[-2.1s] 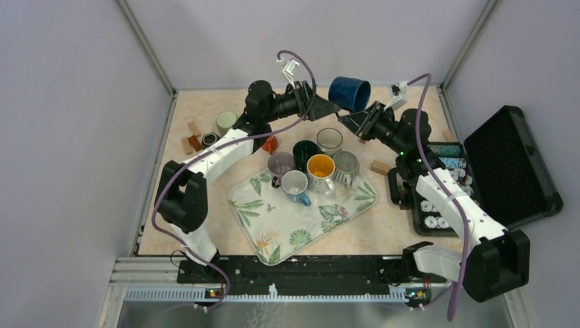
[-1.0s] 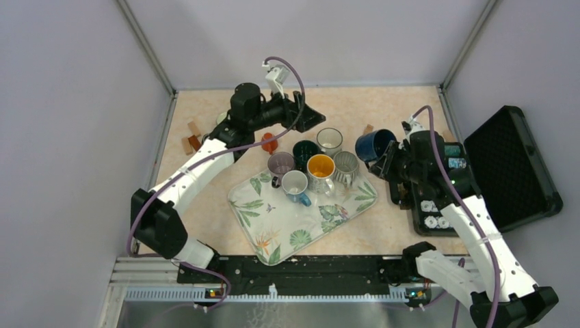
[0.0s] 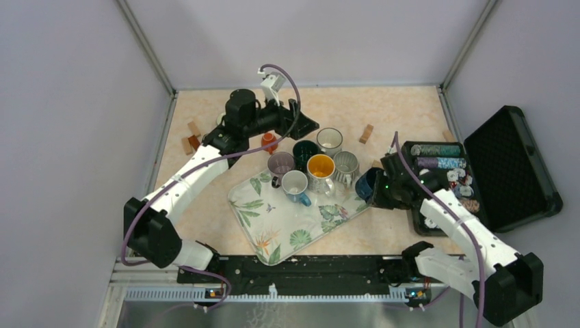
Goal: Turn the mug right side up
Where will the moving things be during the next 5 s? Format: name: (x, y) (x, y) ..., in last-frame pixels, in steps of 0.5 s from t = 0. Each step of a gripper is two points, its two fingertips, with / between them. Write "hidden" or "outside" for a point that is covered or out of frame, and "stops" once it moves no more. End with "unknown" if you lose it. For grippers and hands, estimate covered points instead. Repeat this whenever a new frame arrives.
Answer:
robot's left gripper: (301, 118)/(318, 125) (299, 119)/(316, 125) (298, 119)/(315, 125) (298, 119)/(315, 125) (296, 118)/(313, 124) (278, 122)/(300, 123) (257, 131)/(281, 127) (258, 138)/(281, 135) (260, 141)/(274, 139) (250, 140)/(266, 137) (255, 143)/(266, 142)
robot's right gripper: (370, 203)/(372, 204) (365, 203)/(368, 203) (365, 207)/(368, 207) (362, 206)/(369, 208) (356, 199)/(370, 202) (352, 181)/(376, 184) (342, 165)/(367, 166) (340, 163)/(364, 164) stops

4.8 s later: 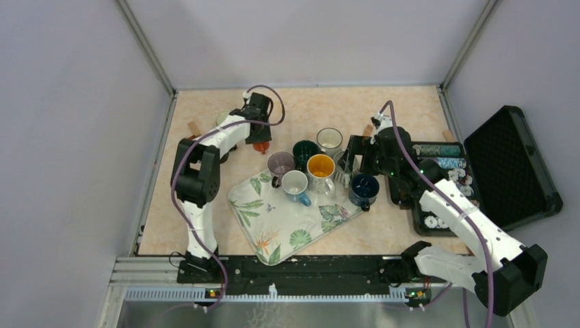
small orange mug: (261, 144) (261, 144) (261, 144) (261, 144) (261, 144) (262, 139) (265, 126) (281, 102) (299, 93) (308, 95) (313, 98)
robot's left gripper: (255, 143)/(266, 141) (254, 149)/(269, 146) (258, 150)/(266, 148) (259, 151)/(265, 150) (260, 150)/(264, 149) (261, 148)/(264, 148) (262, 131)/(265, 131) (278, 106)/(280, 106) (298, 106)/(299, 106) (307, 107)/(308, 107) (312, 110)/(312, 109)
robot's right gripper: (339, 162)/(363, 163) (338, 163)/(361, 164) (337, 163)/(360, 164) (337, 164)/(360, 165) (337, 164)/(360, 165) (337, 164)/(360, 165) (331, 157)/(354, 159) (316, 138)/(333, 141) (315, 120)/(321, 122) (312, 117)/(315, 119) (312, 115)/(314, 117)

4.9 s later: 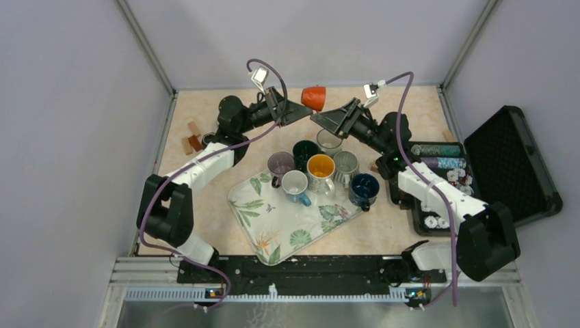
small orange mug: (314, 98) (313, 98) (312, 99) (312, 101) (317, 110) (330, 133) (339, 160) (343, 187) (345, 204) stops
robot's left gripper: (312, 110)/(312, 109) (312, 111)/(312, 110) (312, 111)/(312, 110) (313, 114)/(313, 112) (306, 125)/(314, 119) (295, 116)/(308, 115) (290, 117)/(304, 117) (286, 117)/(301, 118) (282, 116)/(298, 117) stops
robot's right gripper: (312, 115)/(314, 117) (312, 114)/(313, 116) (312, 115)/(313, 115) (313, 118)/(314, 118) (319, 124)/(319, 124) (334, 146)/(335, 146) (351, 182)/(352, 182) (355, 211)/(356, 211) (350, 217)/(352, 216) stops

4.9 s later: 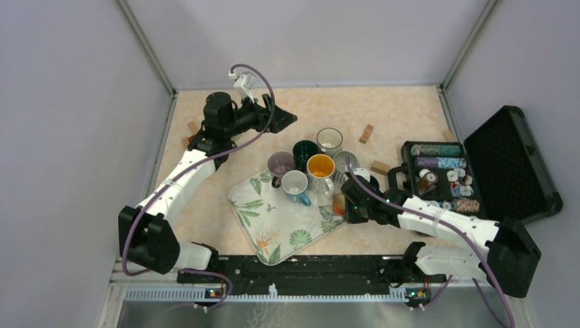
light green mug: hidden hidden hidden hidden hidden hidden hidden (229, 124) (229, 124) (233, 123) (241, 119)
robot's left gripper: (280, 115)/(296, 117) (280, 115)/(296, 116) (279, 114)/(295, 116) (279, 116)/(295, 117) (273, 119)/(290, 118) (242, 133)/(265, 124) (232, 132)/(252, 117) (223, 128)/(238, 110) (220, 132)/(233, 114) (221, 125)/(238, 111) (226, 113)/(247, 107)
robot's right gripper: (346, 216)/(348, 216) (348, 216)/(349, 216) (348, 217)/(351, 216) (344, 217)/(354, 215) (331, 205)/(356, 199) (319, 172)/(343, 167) (310, 161)/(333, 155) (308, 159)/(330, 153) stops

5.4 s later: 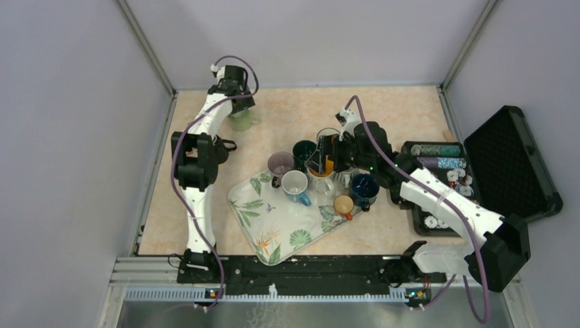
light green mug: (241, 119) (243, 119) (244, 120) (243, 120) (240, 122) (238, 122) (237, 121) (237, 121) (238, 120) (244, 117) (261, 91)
robot's left gripper: (225, 115)/(246, 107) (235, 123)/(251, 107) (239, 128)/(252, 111) (238, 131)/(247, 123) (237, 126)/(245, 119) (237, 125)/(244, 119) (239, 125)/(244, 120) (240, 126)/(244, 121) (242, 125)/(245, 123) (251, 123)/(253, 121) (262, 100)/(265, 98)
robot's right gripper: (306, 162)/(327, 157) (306, 162)/(327, 157) (307, 165)/(327, 159) (307, 166)/(327, 161) (307, 167)/(327, 162) (307, 167)/(327, 162) (307, 168)/(327, 163) (307, 168)/(327, 163) (307, 168)/(328, 164) (308, 164)/(329, 161) (313, 146)/(333, 146)

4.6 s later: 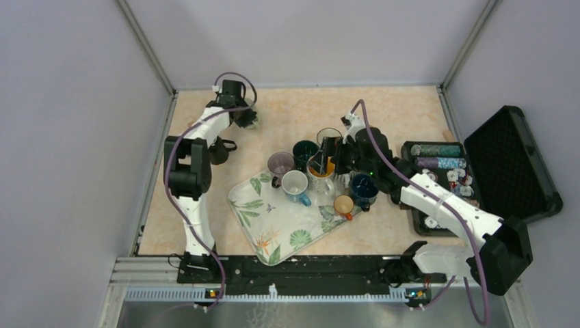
light green mug: (246, 116) (264, 88) (282, 80) (300, 83) (308, 86) (311, 87) (312, 89) (316, 97) (320, 109) (326, 145) (327, 190)
robot's left gripper: (254, 121)/(256, 119) (265, 96)/(267, 94) (284, 95)/(285, 94) (299, 101)/(299, 100) (307, 105)/(306, 105) (308, 106)/(308, 106) (309, 107)/(308, 107) (306, 108)/(310, 107) (285, 107)/(299, 111) (270, 110)/(289, 115) (266, 115)/(286, 120)
robot's right gripper: (309, 162)/(330, 159) (314, 141)/(332, 142) (307, 128)/(319, 130) (303, 119)/(308, 122) (303, 112)/(305, 115) (304, 112)/(305, 113) (306, 113)/(306, 114) (310, 119)/(310, 119) (317, 131)/(318, 132) (331, 167)/(333, 167) (339, 212)/(341, 212)

